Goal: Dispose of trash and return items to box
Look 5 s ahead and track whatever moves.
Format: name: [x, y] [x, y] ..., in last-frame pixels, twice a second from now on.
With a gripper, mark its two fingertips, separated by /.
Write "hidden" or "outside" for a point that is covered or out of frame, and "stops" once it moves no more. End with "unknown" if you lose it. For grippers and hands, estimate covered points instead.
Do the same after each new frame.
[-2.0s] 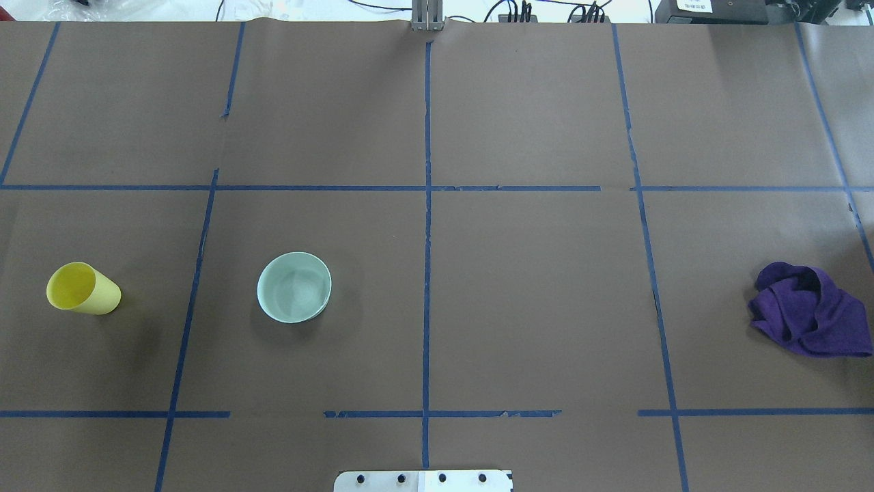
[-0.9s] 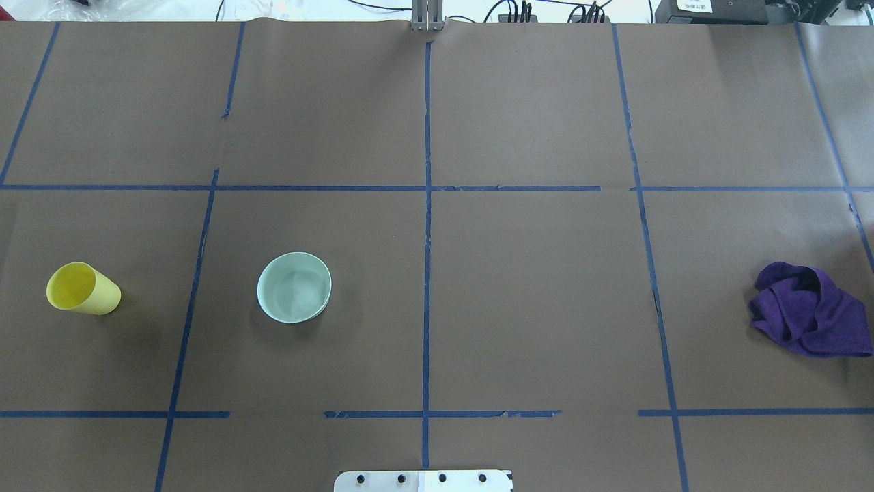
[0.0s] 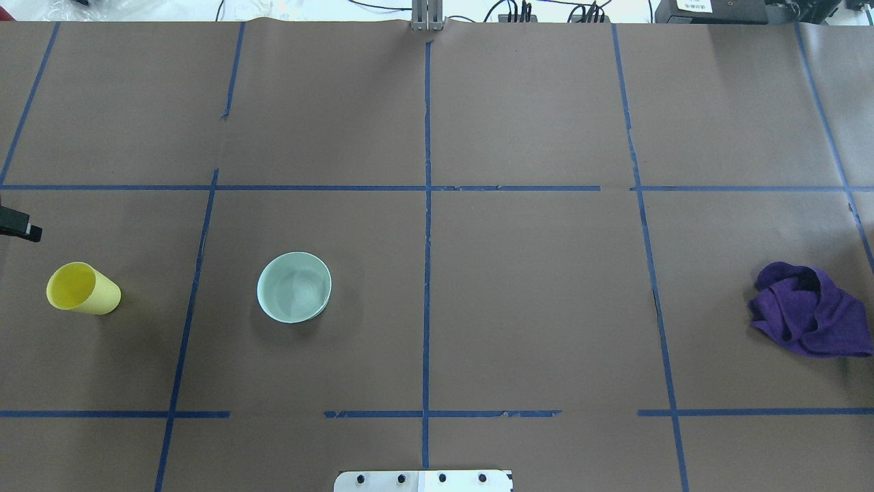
yellow cup: [83, 288] [83, 288] [83, 288] [83, 288] [83, 288] [83, 288] [70, 269] [48, 236] hidden hidden hidden
robot's left gripper: outside/[37, 236] [19, 269]/[72, 266] [26, 283]/[78, 281] [26, 289]/[78, 287] [37, 293]/[77, 292] [63, 294]/[67, 294] [56, 274]/[58, 274] [26, 243]/[28, 242] outside outside outside
robot's right gripper: outside outside outside outside [847, 154]/outside [832, 162]/outside [801, 189]/[856, 198] [789, 252]/[844, 253] [795, 296]/[845, 291] [802, 307]/[851, 302] [816, 309]/[832, 308]

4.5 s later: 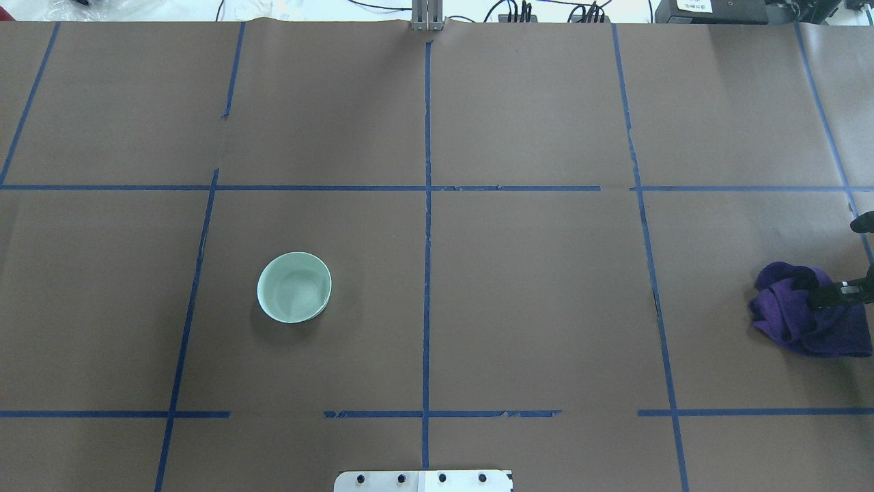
purple cloth: [810, 312] [807, 309] [804, 306] [818, 281] [832, 231] [840, 206] [863, 181] [869, 169] hidden hidden hidden
robot's right gripper: [802, 307]/[851, 301] [815, 309]/[833, 307] [818, 307]/[821, 306] [844, 277]/[847, 277] outside outside outside outside outside outside outside

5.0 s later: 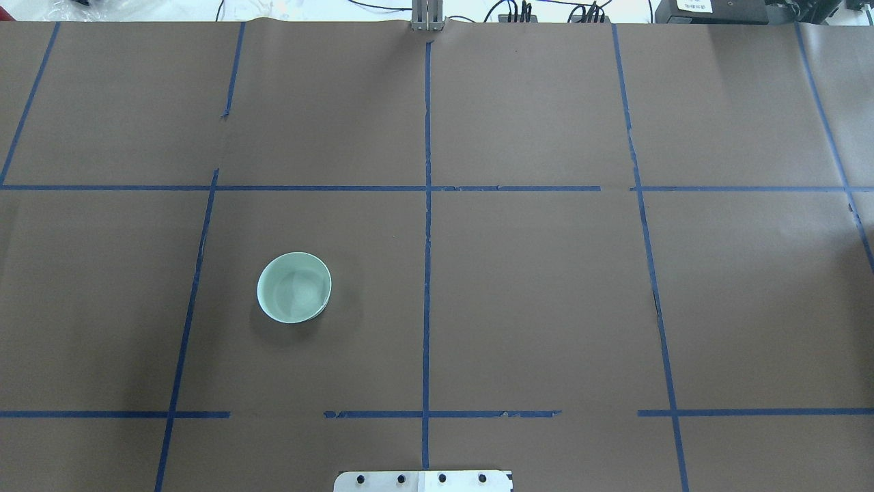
pale green bowl: [294, 287] [294, 287] [294, 287] [294, 287] [294, 287] [294, 287] [294, 287] [296, 287] [302, 285] [311, 276] [278, 237]
robot's left gripper: outside outside [20, 187]/[71, 181] [111, 220]/[160, 210] [174, 249]/[224, 237] [218, 279]/[269, 266] [248, 296]/[294, 284] [262, 296]/[282, 290] [269, 295]/[280, 291] [277, 285]/[278, 285] [235, 232]/[237, 231]

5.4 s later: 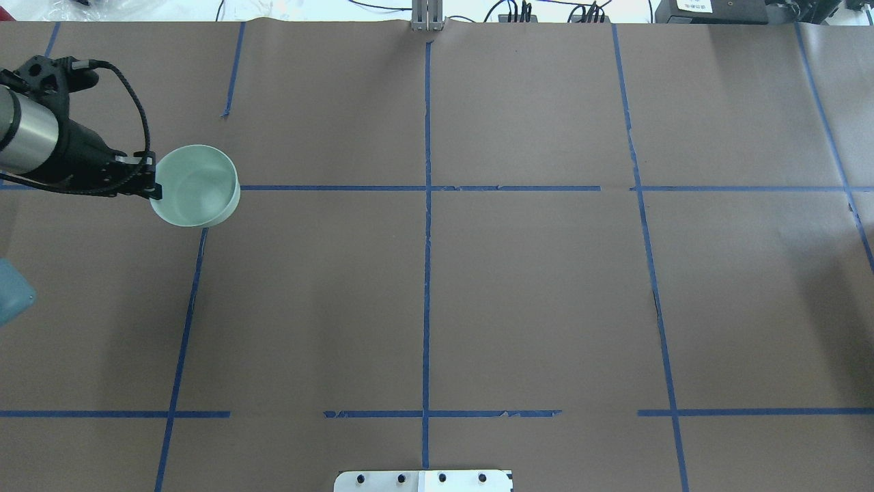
pale green bowl: [194, 186] [101, 166] hidden hidden hidden hidden hidden hidden hidden hidden hidden
robot's left gripper: [157, 194]/[159, 194] [21, 157]/[22, 157] outside outside outside outside outside outside outside outside outside

